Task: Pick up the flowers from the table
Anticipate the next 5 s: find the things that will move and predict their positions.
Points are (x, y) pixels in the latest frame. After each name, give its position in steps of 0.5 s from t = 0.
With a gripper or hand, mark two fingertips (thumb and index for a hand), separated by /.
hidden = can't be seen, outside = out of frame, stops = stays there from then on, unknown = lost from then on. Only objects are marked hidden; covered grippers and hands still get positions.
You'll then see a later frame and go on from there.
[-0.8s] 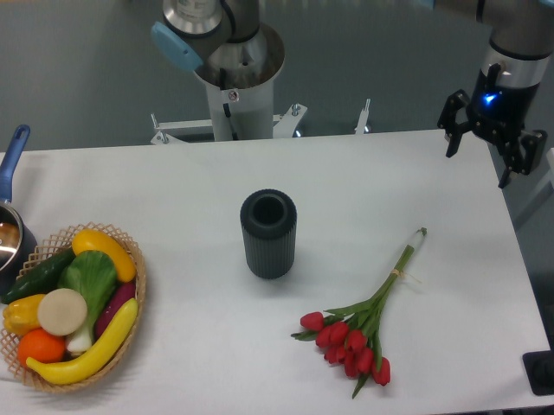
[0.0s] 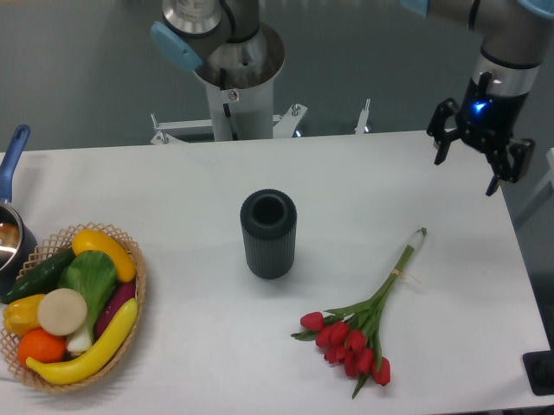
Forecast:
bunch of red tulips: (359, 329) (359, 329) (359, 329) (359, 329) (359, 329) (359, 329) (359, 329) (360, 328) (363, 328) (378, 326) (406, 306)
dark ribbed cylindrical vase: (268, 233) (267, 233) (265, 232) (196, 279) (188, 292) stops
human hand: outside outside (299, 247)/(245, 259) (237, 281)/(183, 311) outside outside outside outside outside outside outside
gripper: (487, 192)/(440, 164) (468, 204)/(419, 178) (446, 239)/(400, 212) (432, 279)/(386, 254) (420, 296)/(378, 270) (408, 305)/(369, 279) (400, 301)/(370, 280) (394, 299)/(379, 288) (390, 293)/(385, 291) (403, 288)/(399, 285) (421, 278)/(415, 276)

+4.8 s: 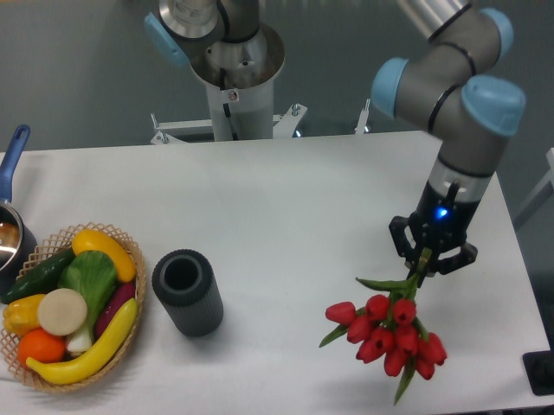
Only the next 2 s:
bunch of red tulips: (394, 322) (430, 272) (460, 229) (464, 217) (466, 214)
gripper: (418, 281)/(413, 279) (427, 260)/(420, 256) (442, 237)/(435, 234) (442, 234)/(435, 230) (445, 232)/(438, 229)

